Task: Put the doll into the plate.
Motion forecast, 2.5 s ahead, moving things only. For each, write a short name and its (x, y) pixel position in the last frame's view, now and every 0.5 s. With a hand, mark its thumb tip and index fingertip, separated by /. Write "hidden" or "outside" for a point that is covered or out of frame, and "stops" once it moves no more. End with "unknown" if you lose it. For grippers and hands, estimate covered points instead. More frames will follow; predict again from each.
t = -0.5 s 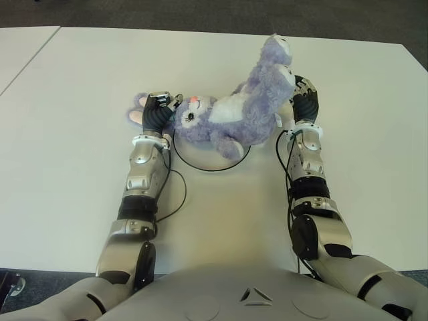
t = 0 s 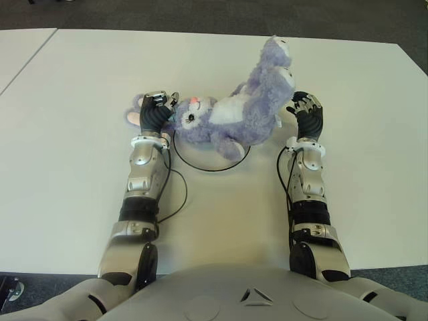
left robot hand: (176, 94)/(165, 100) (167, 88)/(157, 94) (165, 85)/(154, 91) (162, 83)/(152, 89) (163, 83)/(152, 89) (165, 86)/(154, 92)

